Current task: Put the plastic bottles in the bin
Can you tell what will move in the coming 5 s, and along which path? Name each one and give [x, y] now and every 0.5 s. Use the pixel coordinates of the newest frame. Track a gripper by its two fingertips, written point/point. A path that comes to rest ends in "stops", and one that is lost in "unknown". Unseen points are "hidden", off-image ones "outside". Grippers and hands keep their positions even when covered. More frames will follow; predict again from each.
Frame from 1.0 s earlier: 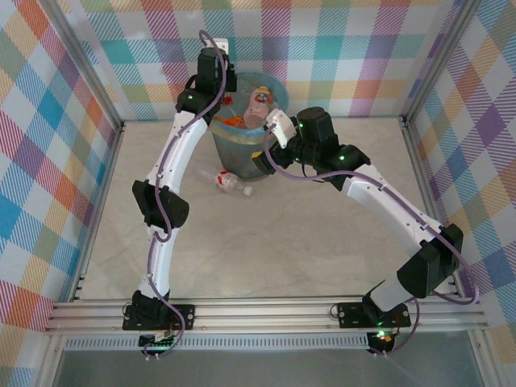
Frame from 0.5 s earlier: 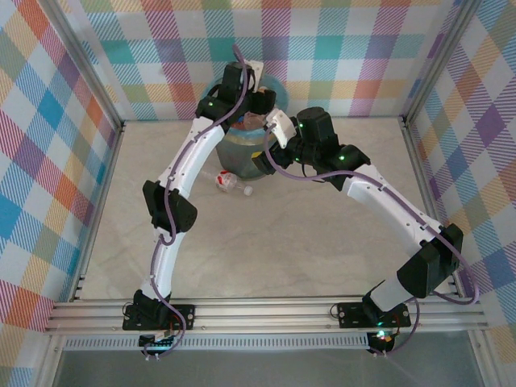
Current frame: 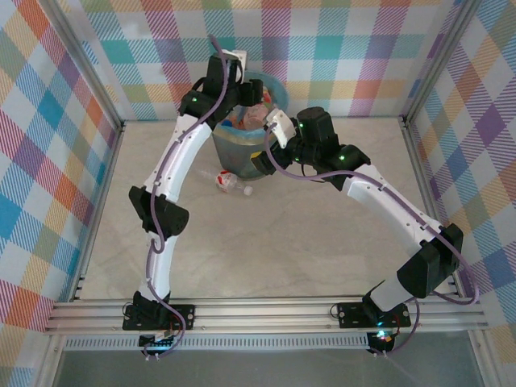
clear bottle with red-and-white label: [224, 181] [224, 181] [224, 181] [224, 181] [220, 182] [202, 160] [198, 152] [195, 145] [200, 129] [218, 102] [231, 82]
robot's left gripper: [236, 84]/[255, 86] [197, 108]/[220, 108] [142, 172]/[169, 163] [139, 181]/[166, 172] [137, 181]/[166, 170] [132, 153]/[163, 138] [148, 143]/[163, 123] [162, 130]/[168, 119] [142, 83]/[150, 71] [195, 35]/[213, 32] [206, 38]/[234, 39]
robot's right gripper: [254, 155]/[275, 132] [243, 179]/[254, 163] [243, 200]/[254, 188] [244, 198]/[251, 190] [246, 199]/[249, 194] [233, 184]/[236, 177] [232, 183]/[235, 176] [231, 184]/[234, 175] [236, 167]/[255, 141] [250, 158]/[272, 132] [253, 161]/[275, 134]

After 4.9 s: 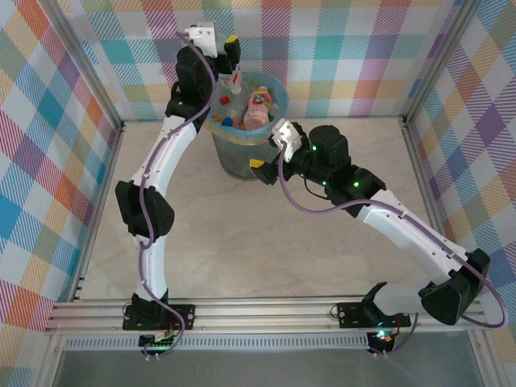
clear bottle with red-and-white label: [231, 81] [230, 88] [229, 94] [230, 96] [232, 97] stops
robot's left gripper: [208, 36]/[231, 37] [204, 45]/[231, 45] [208, 68]/[227, 66] [212, 65]/[228, 62] [221, 79]/[235, 77] [223, 82]/[238, 80] [209, 61]/[235, 56] [145, 120]/[178, 113] [145, 205]/[174, 198] [156, 195]/[183, 191] [164, 191]/[191, 190]
robot's right gripper: [253, 160]/[275, 133] [252, 161]/[274, 135] [250, 165]/[271, 139] [248, 165]/[269, 140] [247, 167]/[267, 142] [245, 167]/[266, 143] [246, 163]/[267, 139] [333, 131]/[366, 128] [335, 185]/[363, 183] [343, 174]/[371, 173] [332, 195]/[358, 192]

